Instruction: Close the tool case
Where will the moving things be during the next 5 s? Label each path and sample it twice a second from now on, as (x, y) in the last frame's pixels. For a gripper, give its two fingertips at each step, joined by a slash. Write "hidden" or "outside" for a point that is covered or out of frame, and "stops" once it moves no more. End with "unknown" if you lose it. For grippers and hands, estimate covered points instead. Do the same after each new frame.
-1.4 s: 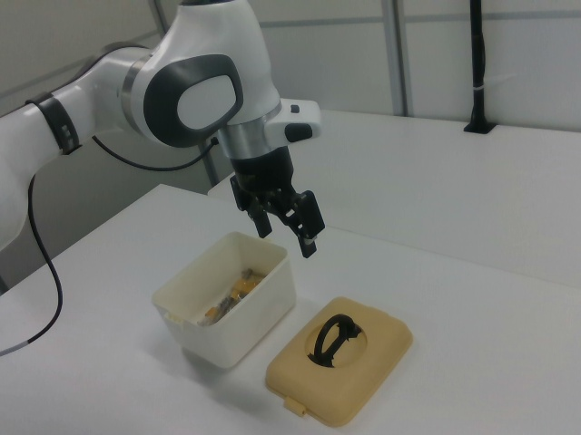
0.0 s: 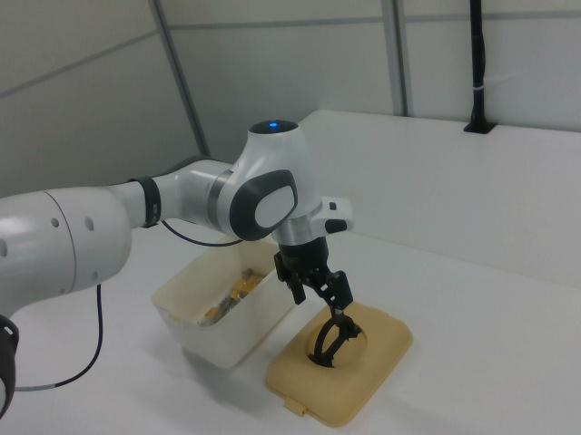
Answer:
tan lid with black handle: (340, 358) (339, 358) (338, 357) (344, 354) (331, 339) (292, 309) (253, 279) (243, 270) (236, 265) (232, 267) (228, 269)
gripper: (339, 321)/(303, 303) (344, 334)/(310, 318) (337, 327)/(324, 321) (344, 329)/(340, 327) (343, 295)/(338, 293) (308, 266)/(304, 264) (251, 245)/(247, 244) (235, 234)/(231, 233) (234, 240)/(231, 238) (226, 240)/(223, 239) (225, 239)/(222, 238)

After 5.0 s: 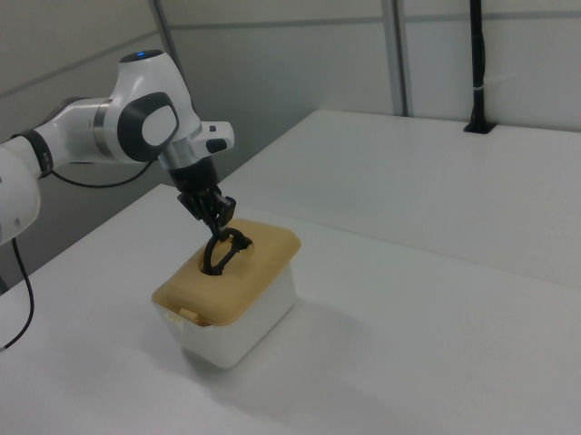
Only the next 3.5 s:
gripper: (225, 239)/(222, 238) (225, 233)/(221, 232) (221, 232)/(217, 231) (218, 233)/(215, 232) (214, 238)/(206, 236) (221, 238)/(196, 231) (225, 233)/(194, 224) (250, 231)/(213, 222)

